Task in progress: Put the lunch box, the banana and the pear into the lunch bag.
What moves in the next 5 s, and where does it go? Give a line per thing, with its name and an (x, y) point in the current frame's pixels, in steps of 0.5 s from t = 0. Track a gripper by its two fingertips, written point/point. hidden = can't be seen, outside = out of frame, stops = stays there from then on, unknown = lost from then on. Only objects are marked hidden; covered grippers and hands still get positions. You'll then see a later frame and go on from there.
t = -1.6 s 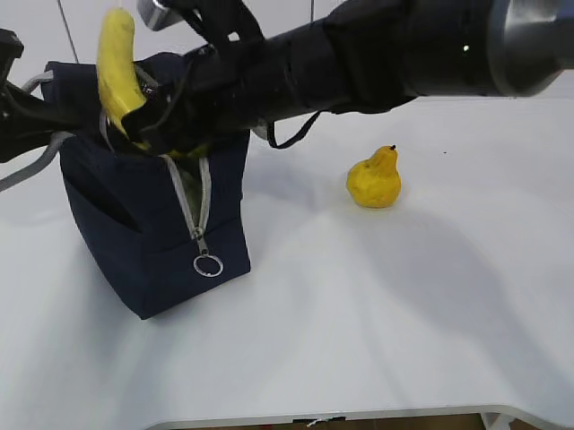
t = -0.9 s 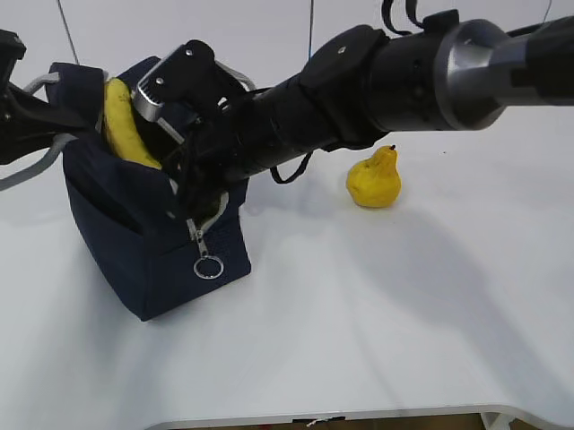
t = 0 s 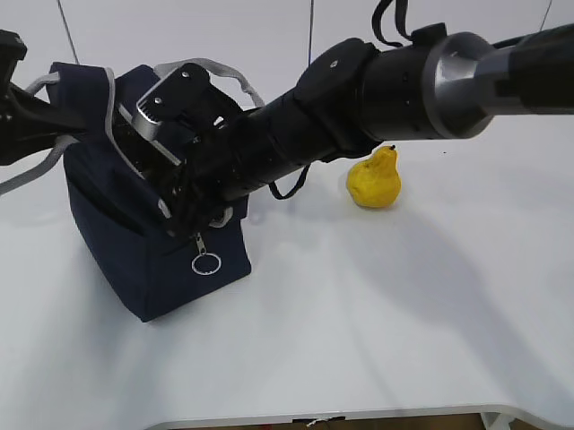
robot's right gripper: (144, 224)/(163, 195) (132, 172)/(151, 139) (149, 102)/(175, 73) (304, 92)/(328, 73) (398, 106)/(421, 91) (386, 146)/(407, 139) (392, 133)/(417, 125) (381, 170)/(403, 163) (381, 171)/(403, 163) (384, 164)/(407, 156) (381, 153)/(406, 144)

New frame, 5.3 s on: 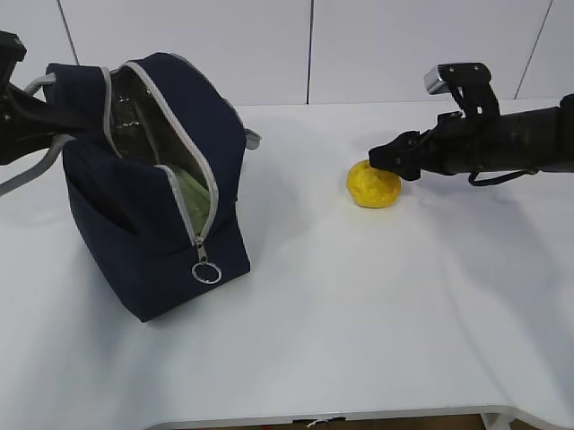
yellow pear: (374, 179) (374, 179) (374, 179) (374, 179) (374, 179) (371, 175) (361, 150) (324, 80) (237, 24) (147, 63) (150, 142)
robot's right gripper: (370, 160)/(400, 150) (365, 160)/(393, 151) (365, 159)/(393, 151) (367, 159)/(391, 151) (373, 158)/(388, 153) (373, 157)/(385, 153) (368, 131)/(379, 127) (342, 39)/(350, 34) outside (134, 31)/(149, 18) (145, 122)/(158, 110)

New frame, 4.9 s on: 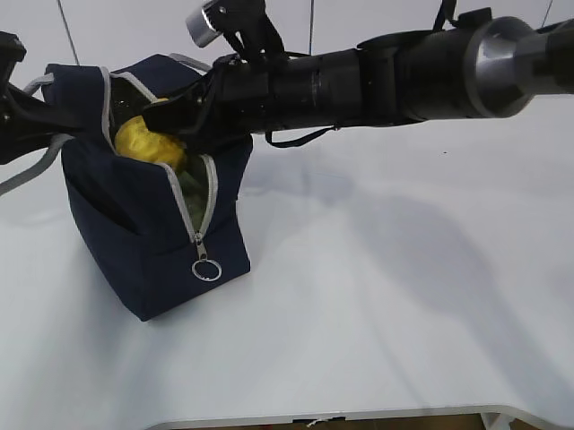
yellow pear: (151, 142) (147, 146) (162, 160) (164, 166) (163, 170) (162, 174) stops
robot's right gripper: (146, 119)/(159, 106) (139, 124)/(155, 108) (134, 115)/(153, 97) (146, 42)/(171, 30) (175, 36)/(203, 35) (175, 60)/(203, 62) (183, 78)/(210, 81) (176, 37)/(204, 41) (218, 61)/(243, 65) (200, 69)/(224, 72) (196, 90)/(219, 93)

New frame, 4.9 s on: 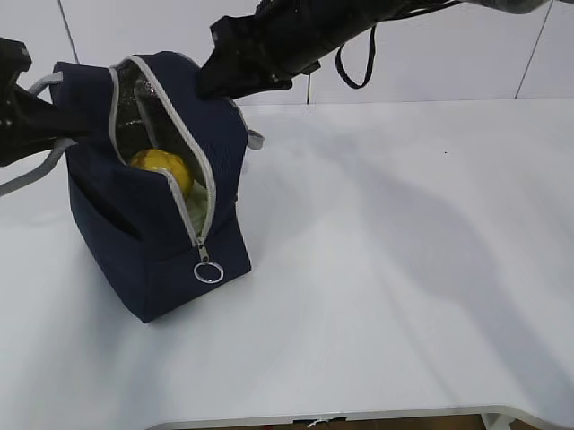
yellow pear: (162, 175) (164, 174) (170, 167) (237, 158) (314, 148) hidden (340, 160) (334, 169) stops
navy lunch bag: (152, 184) (155, 181) (161, 171) (227, 164) (309, 150) (329, 160) (341, 159) (334, 173) stops
pale green lunch box: (175, 211) (177, 211) (183, 205) (251, 198) (327, 188) (340, 202) (345, 202) (338, 215) hidden hidden hidden
robot's left gripper: (85, 128)/(86, 128) (86, 123)/(86, 123) (93, 98)/(94, 98) (179, 102)/(179, 101) (256, 71)/(256, 71) (289, 81)/(289, 80) (289, 88)/(289, 87) (295, 114)/(295, 114) (291, 116)/(291, 115) stops
robot's right gripper: (196, 88)/(220, 90) (204, 96)/(211, 97) (216, 95)/(217, 95) (266, 84)/(267, 84) (352, 74)/(354, 73) (381, 97)/(383, 96) (391, 95)/(392, 94) (381, 102)/(383, 102) (369, 105)/(371, 104) (362, 103)/(372, 102) (361, 82)/(380, 80)

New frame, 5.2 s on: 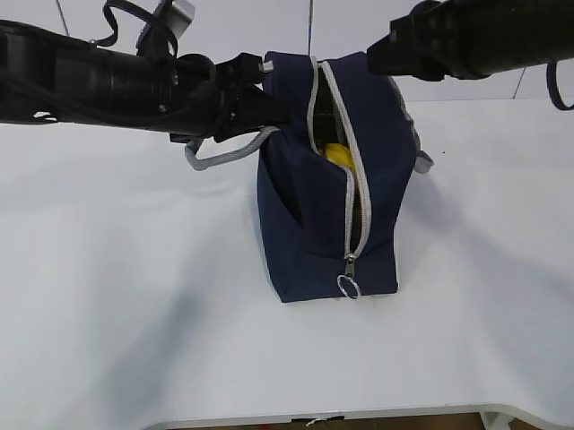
robot's left gripper: (290, 115)/(291, 115) (290, 115)/(291, 115) (287, 117)/(294, 112) (279, 111)/(297, 105) (262, 43)/(287, 40) (222, 24)/(249, 16) (267, 123)/(300, 112) (277, 165)/(312, 152) (285, 158)/(319, 139) (287, 172)/(321, 154) (299, 167)/(311, 161)
robot's right gripper: (366, 62)/(385, 60) (370, 72)/(388, 67) (389, 102)/(404, 92) (441, 150)/(454, 134) (496, 181)/(507, 160) (515, 207)/(527, 184) (506, 215)/(520, 193) (491, 234)/(504, 212) (489, 233)/(502, 209) (486, 225)/(500, 202) (486, 221)/(500, 199)

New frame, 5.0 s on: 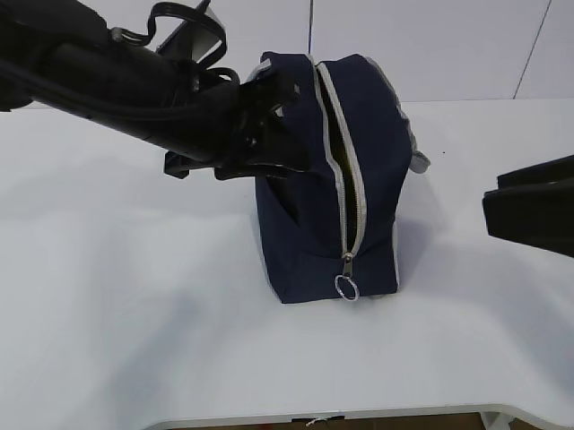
robot's left gripper: (300, 167)/(310, 162) (304, 165)/(306, 164) (305, 165)/(306, 165) (305, 166)/(306, 165) (305, 166)/(306, 166) (306, 168)/(307, 167) (307, 172)/(308, 171) (309, 176)/(310, 175) (309, 176)/(310, 176) (309, 176)/(310, 176) (311, 172)/(313, 171)
robot's right gripper: (486, 221)/(500, 199) (480, 261)/(492, 234) (445, 341)/(454, 306) (416, 328)/(427, 303) (396, 334)/(404, 303) (374, 354)/(385, 308) (355, 347)/(366, 305) (356, 339)/(366, 300) (360, 327)/(371, 289) (348, 324)/(359, 287) (337, 311)/(346, 284)

